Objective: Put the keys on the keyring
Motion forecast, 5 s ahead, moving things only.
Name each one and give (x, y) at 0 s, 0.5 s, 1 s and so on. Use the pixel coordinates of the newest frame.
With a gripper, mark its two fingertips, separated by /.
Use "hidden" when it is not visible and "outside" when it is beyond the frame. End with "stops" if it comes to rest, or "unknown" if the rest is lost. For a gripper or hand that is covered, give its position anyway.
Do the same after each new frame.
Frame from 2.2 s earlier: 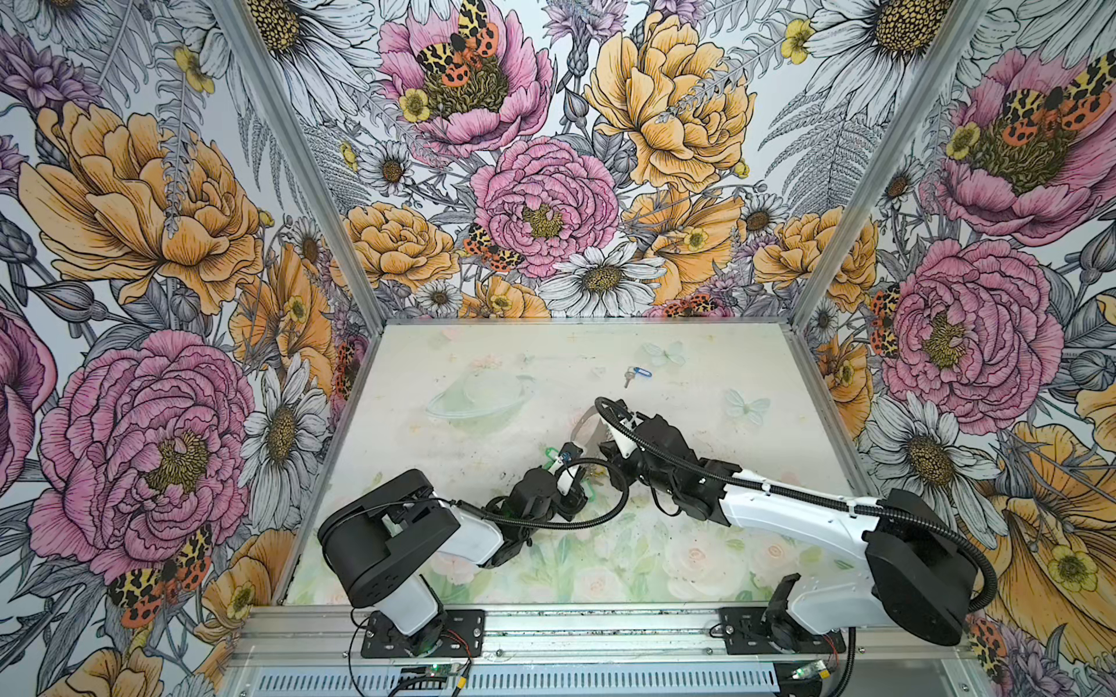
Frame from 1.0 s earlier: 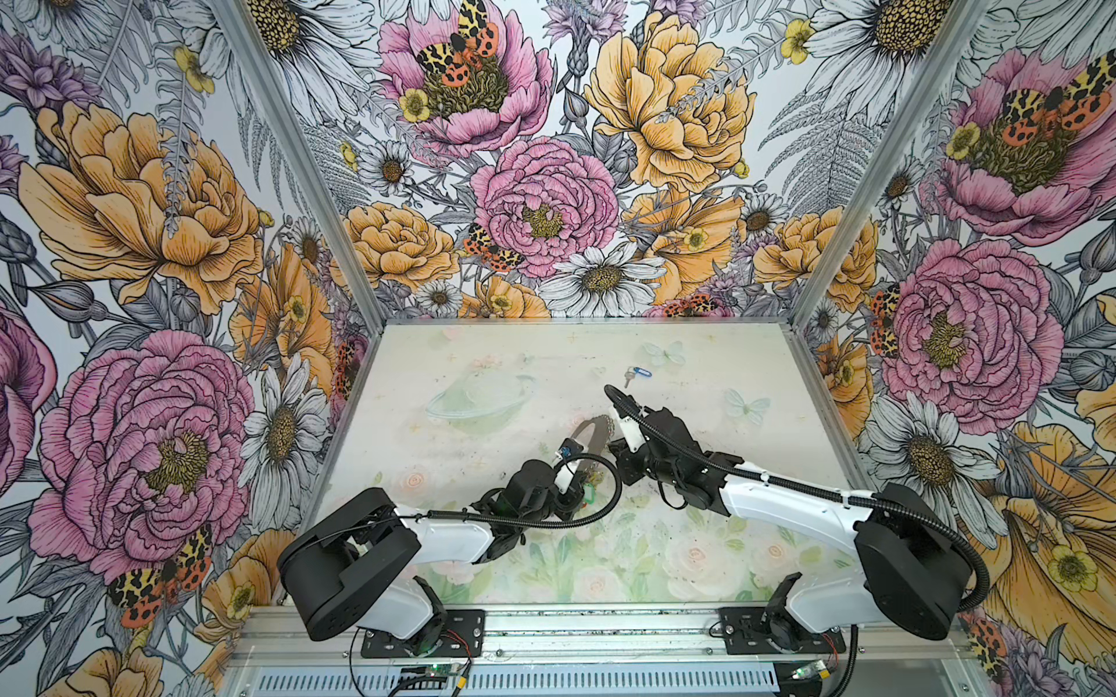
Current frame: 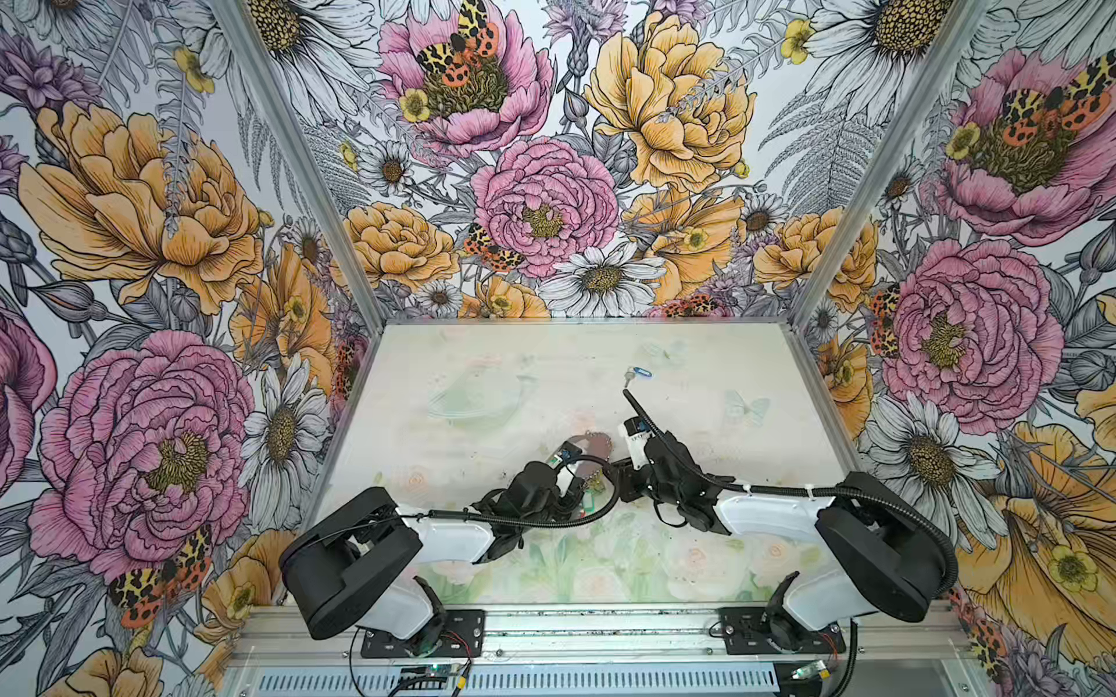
robot's right gripper: (604, 469)/(610, 468) (598, 472)/(604, 471) (595, 474)/(599, 473) (593, 476)/(598, 475) (596, 475)/(596, 475) (597, 478)/(600, 477) (595, 490)/(599, 488) (597, 483)/(601, 480) (601, 478)/(604, 477) stops

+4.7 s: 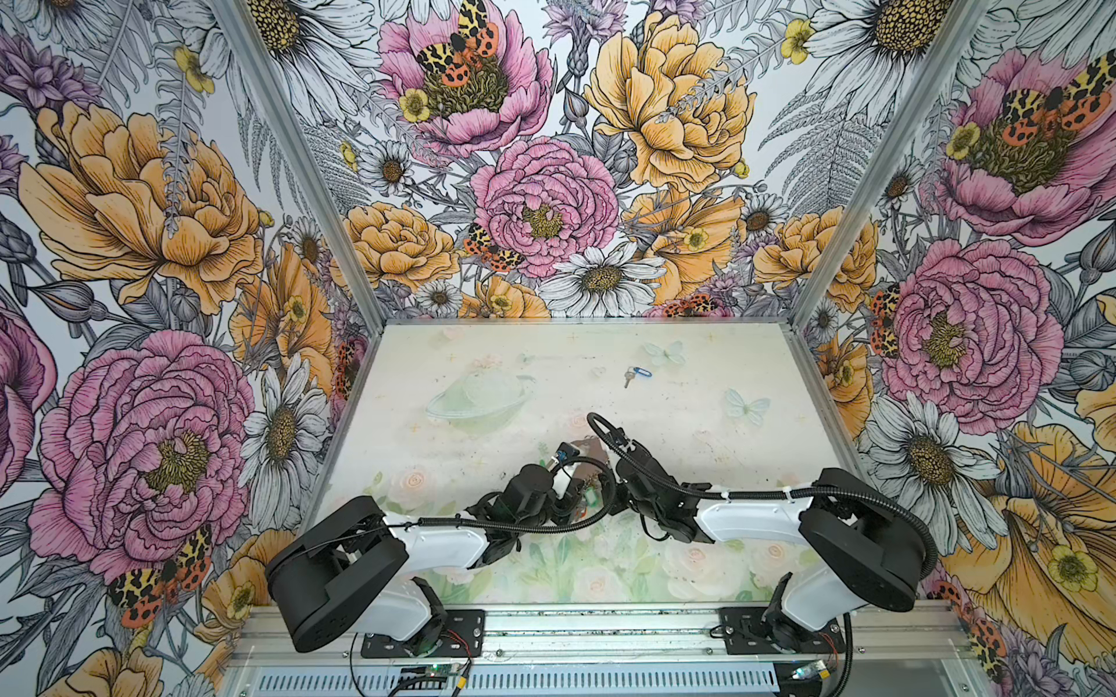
metal keyring plate with tagged keys: (588, 467) (589, 467) (587, 470) (579, 474) (574, 484) (577, 509) (581, 514) (576, 504) (568, 495) stops
robot's left gripper: (582, 483)/(583, 483) (584, 481)/(584, 482) (593, 480)/(602, 487) (583, 468)/(588, 473) (588, 480)/(592, 484) (594, 486)/(597, 492) (598, 494)/(602, 502) (570, 473)/(579, 485) (575, 475)/(582, 479) (580, 477)/(584, 480) (585, 488)/(587, 490)
robot's right gripper: (602, 475)/(603, 475) (606, 470)/(606, 469) (610, 464)/(610, 464) (603, 472)/(603, 471) (599, 478)/(599, 478) (597, 495)/(597, 495) (602, 501)/(602, 501) (599, 485)/(599, 485) (595, 494)/(595, 494) (592, 486)/(592, 486) (596, 481)/(596, 481)

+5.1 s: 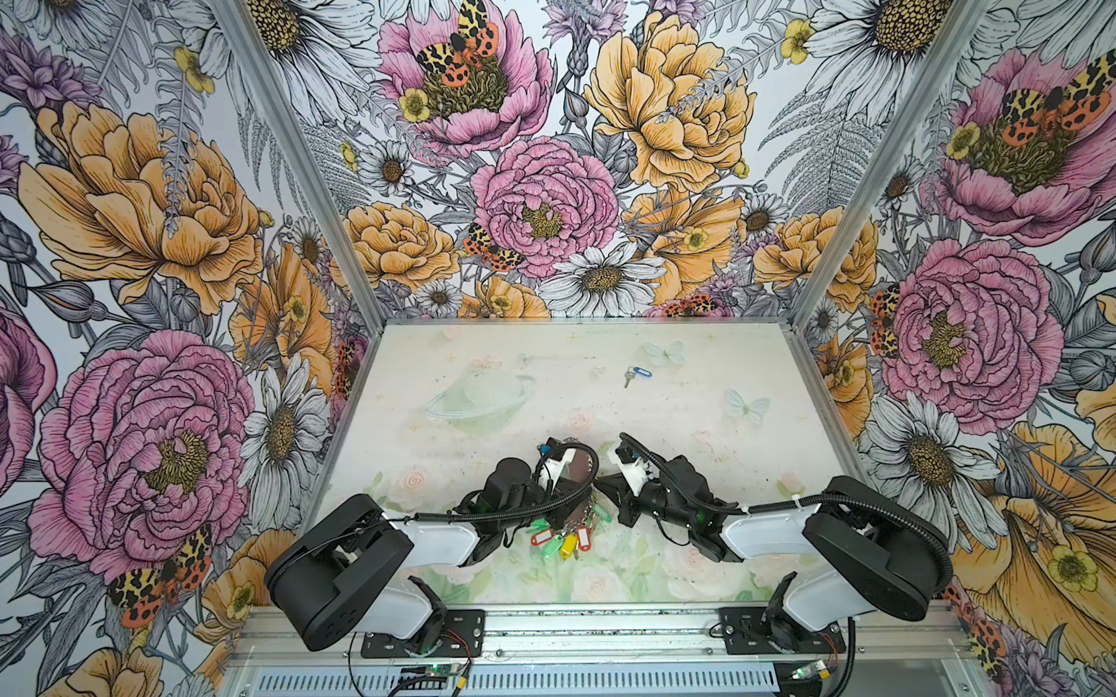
robot's left gripper: (589, 490)/(591, 492) (588, 488)/(592, 491) (571, 463)/(584, 470) (534, 453)/(559, 454) (561, 477)/(583, 484) (575, 495)/(582, 502) (594, 492)/(597, 498) stops

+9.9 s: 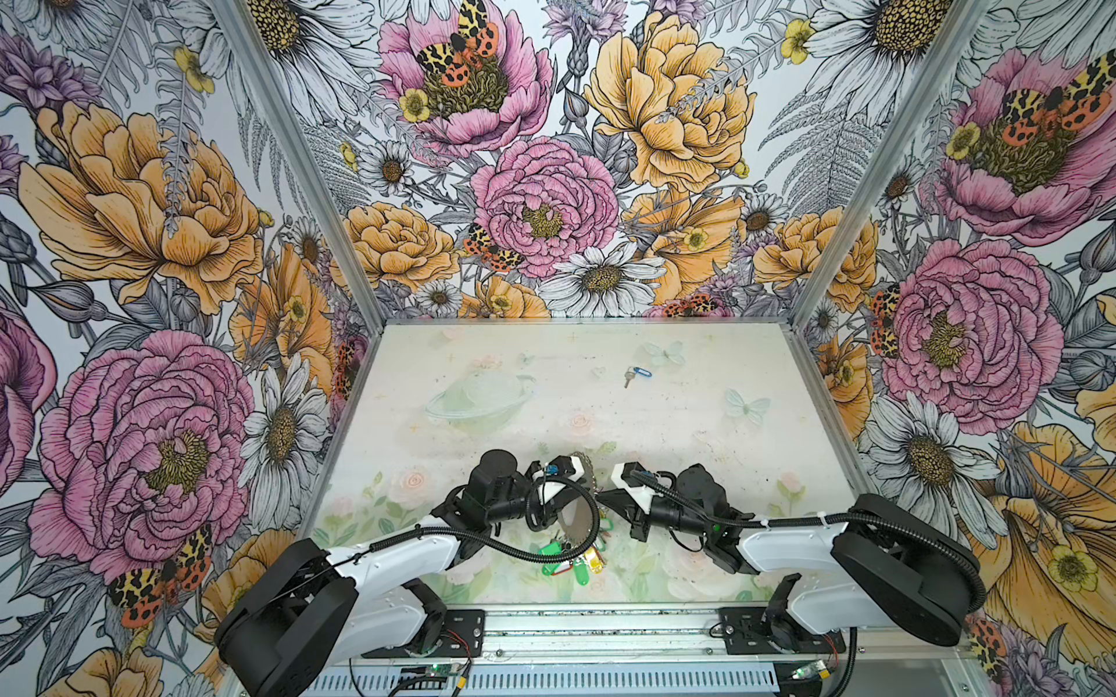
robot's left gripper: (585, 482)/(588, 489) (590, 489)/(592, 499) (590, 493)/(591, 498) (590, 497)/(590, 497) (590, 503)/(590, 503) (592, 507)/(592, 507) (592, 508)/(592, 508) (593, 512)/(593, 512) (590, 510)/(590, 510) (588, 509)/(588, 509) (584, 484)/(587, 494)

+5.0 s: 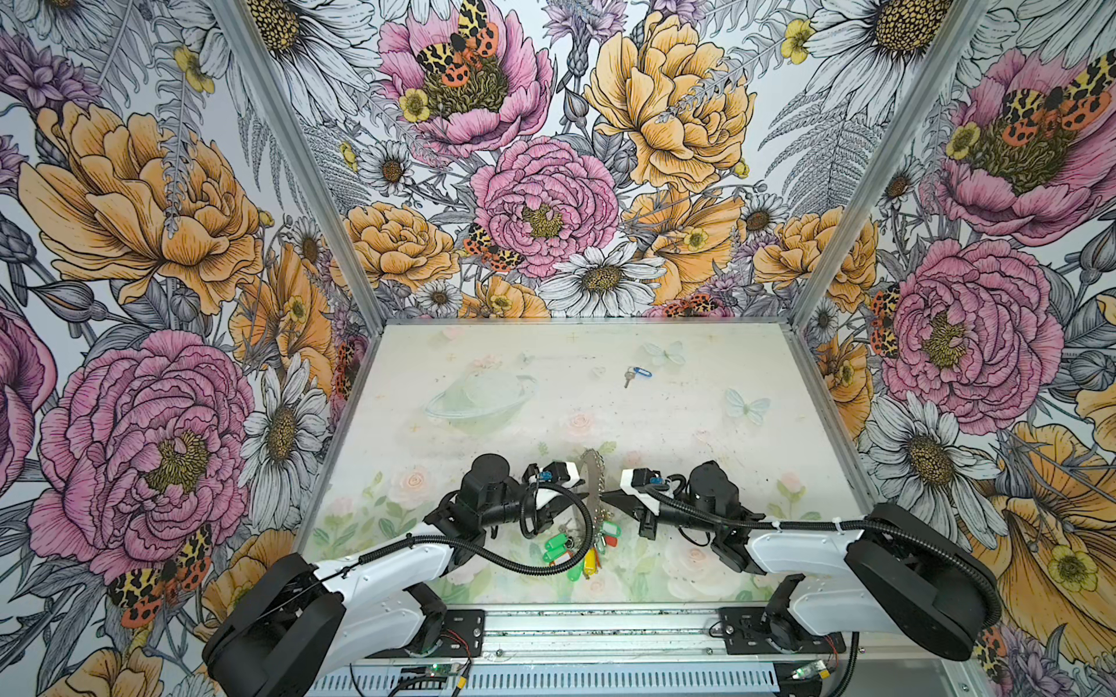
robot's left gripper: (584, 484)/(587, 494) (588, 487)/(592, 501) (589, 490)/(592, 500) (590, 501)/(590, 501) (589, 499)/(589, 499) (591, 503)/(591, 503) (591, 503)/(591, 503) (591, 505)/(591, 505) (591, 505)/(591, 505) (590, 505)/(590, 505) (588, 489)/(590, 495)

